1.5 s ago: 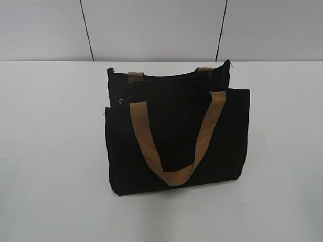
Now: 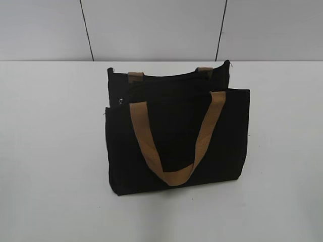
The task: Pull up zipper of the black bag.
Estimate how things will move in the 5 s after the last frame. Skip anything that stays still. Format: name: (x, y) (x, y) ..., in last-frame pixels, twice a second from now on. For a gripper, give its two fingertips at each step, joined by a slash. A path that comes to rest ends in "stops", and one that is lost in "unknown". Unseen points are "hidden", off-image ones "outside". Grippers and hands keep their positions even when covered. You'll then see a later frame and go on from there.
metal zipper pull: (121, 102) (121, 102) (121, 102) (121, 102) (121, 102) (121, 102) (122, 101) (105, 90) (118, 90) stops
robot's left gripper: outside outside (46, 109)/(53, 121) (95, 122)/(99, 136) (115, 133)/(119, 147) (120, 130)/(124, 144) (123, 140)/(124, 144) (104, 102)/(105, 103) (98, 95)/(99, 96) (98, 95)/(99, 96) (94, 89)/(95, 90)
robot's right gripper: outside outside outside outside outside outside outside outside (227, 54)/(243, 46) (113, 69)/(136, 65) (106, 94)/(128, 91)

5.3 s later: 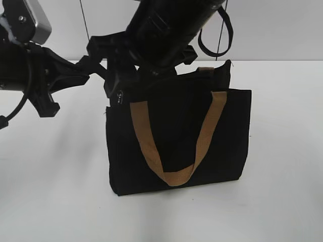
black tote bag with brown handles: (177, 131) (176, 130) (175, 129) (174, 129) (173, 129) (174, 130) (176, 131) (167, 130) (170, 128) (171, 131) (171, 131)
metal zipper pull: (119, 93) (118, 87) (118, 88) (118, 88) (118, 89) (121, 91) (139, 90) (175, 86) (212, 82) (211, 82) (208, 82)
robot's left gripper: (87, 77)/(87, 78) (72, 47)/(72, 49) (71, 45)/(72, 46) (71, 45)/(71, 47) (71, 46)/(72, 47) (71, 46)/(72, 47) (66, 87)/(66, 88) (47, 109)/(48, 110) (49, 112)/(50, 113) (50, 107)/(60, 119) (15, 86)/(33, 92)
robot's right gripper: (106, 92)/(128, 90) (105, 69)/(129, 70) (107, 85)/(127, 84) (109, 89)/(125, 84) (110, 94)/(121, 91) (117, 97)/(120, 96) (144, 97)/(145, 96) (178, 88)/(178, 88) (216, 83)/(216, 83) (216, 73)/(228, 70) (260, 59)/(275, 54)

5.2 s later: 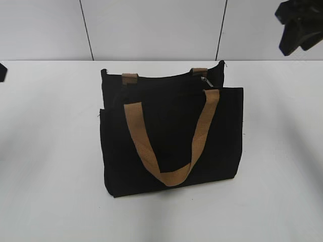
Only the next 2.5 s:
robot's left gripper: outside/(7, 77) outside outside outside outside outside
robot's right gripper: (284, 55)/(300, 51) outside outside outside outside outside

